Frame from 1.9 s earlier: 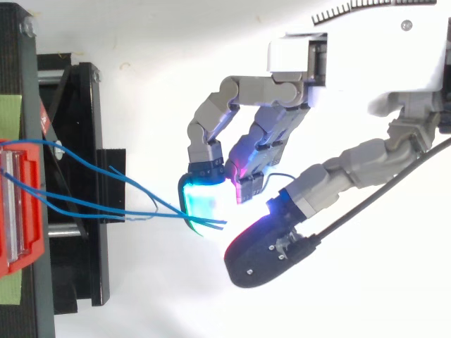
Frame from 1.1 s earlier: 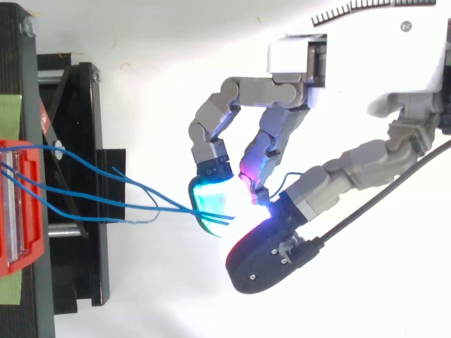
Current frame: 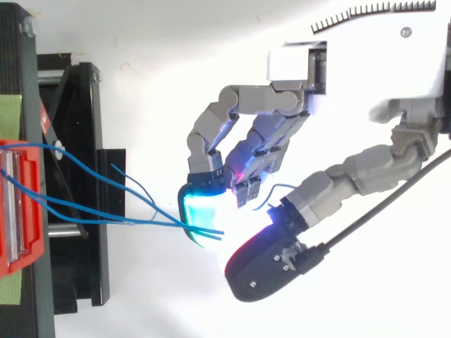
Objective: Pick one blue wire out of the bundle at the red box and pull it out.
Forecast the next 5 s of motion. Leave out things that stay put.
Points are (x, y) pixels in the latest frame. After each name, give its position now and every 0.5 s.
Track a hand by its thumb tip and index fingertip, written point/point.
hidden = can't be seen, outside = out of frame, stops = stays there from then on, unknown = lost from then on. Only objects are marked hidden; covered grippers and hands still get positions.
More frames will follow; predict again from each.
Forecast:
robot's hand: (251, 228) (256, 231) (258, 234) (273, 240) (260, 235) (255, 232) (256, 232) (257, 232) (267, 235) (271, 236) (280, 236)

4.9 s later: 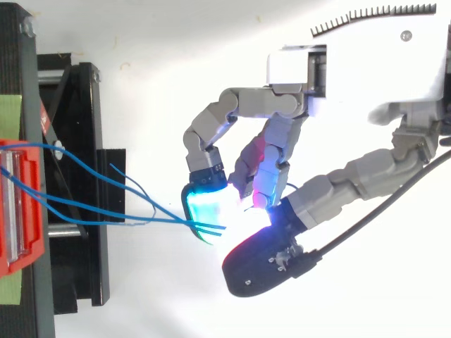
grey robot hand with glowing fingertips: (225, 254)/(218, 239) (226, 254)/(224, 236) (232, 257)/(226, 235) (240, 263)/(225, 237) (237, 262)/(225, 237) (230, 260)/(227, 237) (227, 258)/(226, 236) (225, 255)/(225, 235) (222, 252)/(223, 234) (218, 249)/(220, 233) (219, 246)/(220, 230)

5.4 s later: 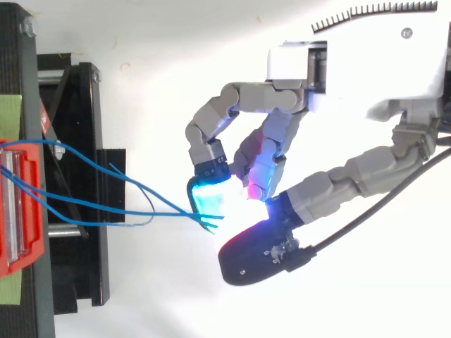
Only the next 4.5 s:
blue wire: (142, 213) (141, 201) (140, 190) (138, 180) stops
blue wire: (120, 176) (120, 168) (115, 172) (111, 175) (112, 173) (115, 170) stops
grey robot hand with glowing fingertips: (219, 244)/(221, 227) (216, 225)/(218, 207) (215, 206)/(214, 187) (214, 188)/(209, 167) (213, 183)/(208, 162) stops

